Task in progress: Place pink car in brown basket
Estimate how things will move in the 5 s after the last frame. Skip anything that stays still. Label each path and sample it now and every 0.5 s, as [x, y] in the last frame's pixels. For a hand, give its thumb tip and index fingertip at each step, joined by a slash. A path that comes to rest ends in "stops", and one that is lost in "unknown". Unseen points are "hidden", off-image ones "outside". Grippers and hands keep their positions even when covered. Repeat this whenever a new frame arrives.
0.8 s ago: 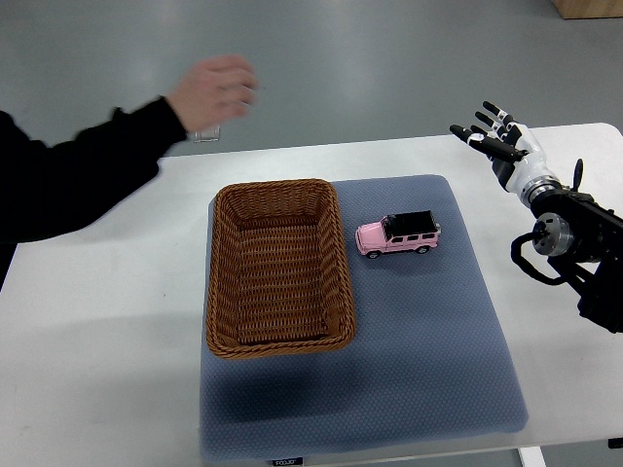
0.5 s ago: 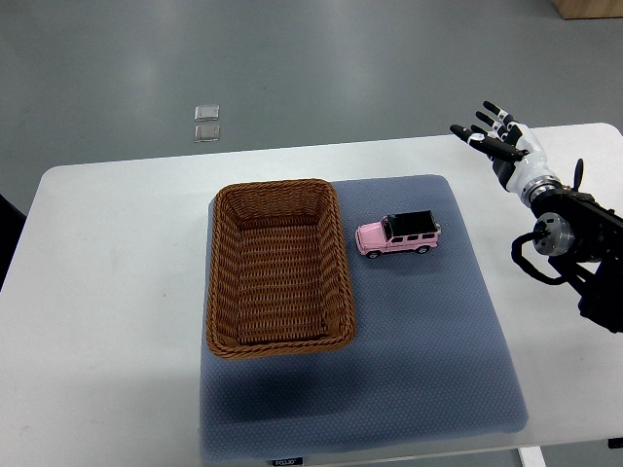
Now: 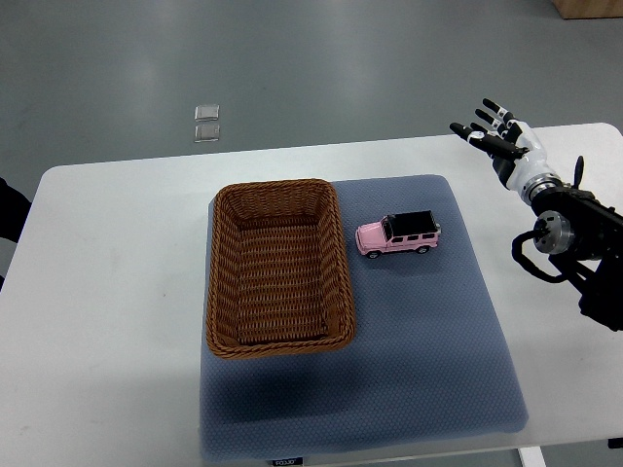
pink toy car: [398, 234] [398, 234] [398, 234] [398, 234] [399, 235] [401, 235] [392, 232] [343, 213] [294, 195] [279, 205] [281, 220]
right robot hand: [452, 126]/[485, 101] [443, 129]/[473, 100] [423, 140]/[445, 100] [406, 182]/[393, 129] [415, 228]/[368, 180] [421, 241]/[377, 200] [417, 248]/[374, 213] [370, 230]/[324, 193] [322, 212]/[274, 173] [307, 220]/[262, 180] [343, 193]/[326, 148]

